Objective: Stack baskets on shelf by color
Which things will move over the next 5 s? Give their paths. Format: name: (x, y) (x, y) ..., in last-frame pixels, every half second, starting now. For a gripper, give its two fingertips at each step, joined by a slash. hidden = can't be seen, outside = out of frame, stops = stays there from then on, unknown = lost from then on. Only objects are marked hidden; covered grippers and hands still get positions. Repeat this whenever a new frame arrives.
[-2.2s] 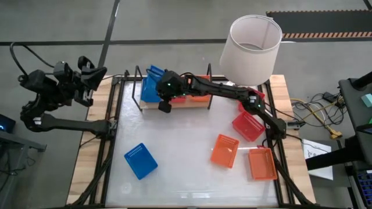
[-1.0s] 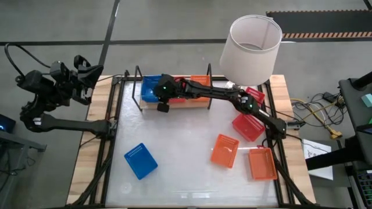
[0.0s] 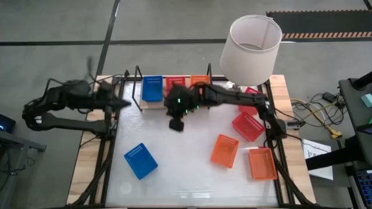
orange plastic basket: (224, 151) (224, 151) (224, 151) (223, 151) (221, 152) (220, 153) (214, 135) (207, 114) (201, 92) (200, 87) (201, 87)
robot's left gripper: (137, 105)/(137, 105) (143, 135)/(143, 135) (161, 134)/(161, 134) (162, 128)/(162, 128) (162, 125)/(162, 125) (164, 120)/(164, 120) (161, 112)/(161, 112) (148, 101)/(148, 101) (137, 97)/(137, 97) stops
robot's right gripper: (166, 115)/(166, 115) (192, 157)/(192, 157) (209, 173)/(209, 165) (216, 174)/(216, 165) (217, 170)/(218, 162) (215, 166)/(215, 166) (200, 152)/(200, 152) (177, 112)/(177, 112) (188, 92)/(188, 92) (194, 92)/(194, 92) (196, 95)/(196, 95)

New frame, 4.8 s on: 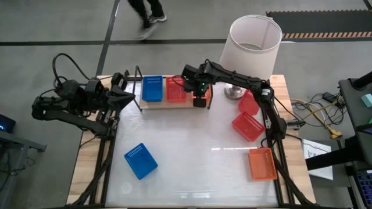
red plastic basket: (248, 126) (248, 126) (248, 126) (248, 126) (248, 126) (248, 126) (248, 126) (248, 126) (248, 127) (231, 132) (205, 142)
robot's left gripper: (134, 96)/(134, 96) (136, 96)/(136, 96) (139, 97)/(139, 97) (146, 98)/(146, 98) (159, 102)/(159, 102) (155, 102)/(155, 102) (157, 100)/(157, 100) stops
robot's right gripper: (195, 94)/(195, 94) (197, 96)/(197, 95) (198, 97)/(198, 93) (192, 110)/(192, 110) (207, 137)/(208, 136) (226, 132)/(233, 129) (234, 122)/(240, 123) (232, 118)/(238, 119) (228, 126)/(231, 126) (218, 137)/(218, 137) (209, 160)/(209, 160)

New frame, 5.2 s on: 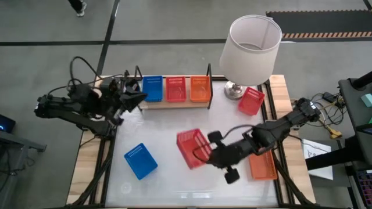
red plastic basket: (194, 148) (180, 113) (173, 90) (175, 86) (176, 87) stops
robot's left gripper: (147, 94)/(147, 94) (126, 86)/(126, 86) (119, 86)/(119, 86) (110, 84)/(110, 84) (105, 82)/(105, 82) (106, 82)/(106, 82) (118, 88)/(118, 88) (149, 112)/(149, 112) (158, 164)/(158, 164) (155, 178)/(155, 178) (144, 172)/(144, 172)
robot's right gripper: (205, 162)/(205, 162) (178, 121)/(178, 121) (177, 98)/(177, 97) (178, 94)/(178, 94) (178, 97)/(178, 97) (178, 98)/(178, 97) (178, 98)/(178, 94) (185, 117)/(185, 117) (186, 134)/(186, 134) (187, 139)/(187, 139) (194, 137)/(194, 137)

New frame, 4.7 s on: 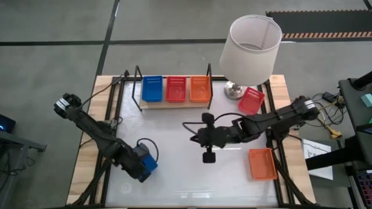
blue plastic basket: (141, 161) (141, 161) (141, 161) (141, 161) (144, 150) (154, 101) (150, 79) (152, 85) (153, 87) stops
robot's left gripper: (143, 170)/(143, 170) (146, 174)/(146, 174) (146, 174)/(150, 180) (150, 173)/(150, 173) (147, 172)/(147, 172) (151, 111)/(151, 111) (149, 91)/(149, 91) (151, 94)/(151, 94) (151, 95)/(151, 95) (152, 96)/(152, 97) (149, 95)/(149, 99)
robot's right gripper: (190, 139)/(190, 139) (196, 135)/(196, 135) (196, 135)/(196, 135) (196, 135)/(196, 135) (197, 136)/(197, 136) (198, 128)/(198, 128) (197, 121)/(197, 121) (197, 119)/(197, 119) (198, 119)/(198, 119) (198, 119)/(198, 119) (201, 116)/(201, 116)

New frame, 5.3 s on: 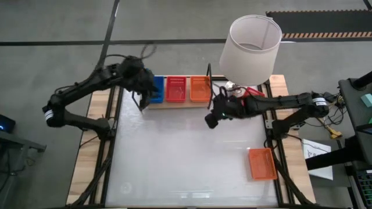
red plastic basket: (251, 101) (251, 101) (251, 101) (252, 100) (253, 99) (253, 99) (246, 105) (224, 121) (191, 113) (177, 90) (176, 87)
robot's left gripper: (160, 93)/(160, 97) (158, 79)/(159, 83) (162, 78)/(162, 83) (166, 79)/(166, 83) (165, 77)/(165, 81) (166, 76)/(166, 80) (165, 76)/(166, 80) (165, 77)/(165, 81) (162, 73)/(162, 77) (146, 68)/(146, 73) (140, 67)/(140, 72)
robot's right gripper: (210, 111)/(210, 111) (231, 108)/(232, 108) (241, 114)/(245, 110) (241, 115)/(246, 111) (241, 108)/(245, 103) (244, 108)/(248, 104) (239, 111)/(239, 111) (219, 130)/(219, 130) (190, 127)/(190, 127) (174, 102)/(174, 102) (175, 98)/(175, 98)

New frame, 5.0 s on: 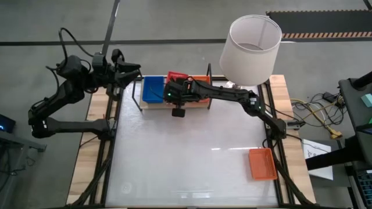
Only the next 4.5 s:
robot's left gripper: (140, 67)/(140, 72) (141, 67)/(141, 72) (141, 67)/(141, 72) (141, 67)/(141, 72) (139, 66)/(139, 71) (140, 66)/(140, 71) (140, 66)/(139, 71) (151, 69)/(150, 74) (159, 77)/(158, 82) (158, 76)/(157, 80)
robot's right gripper: (175, 98)/(175, 98) (175, 98)/(175, 98) (176, 94)/(176, 94) (174, 93)/(174, 90) (172, 92)/(172, 89) (173, 95)/(173, 95) (173, 96)/(173, 96) (188, 110)/(188, 110) (216, 151)/(216, 151) (247, 159)/(248, 159)

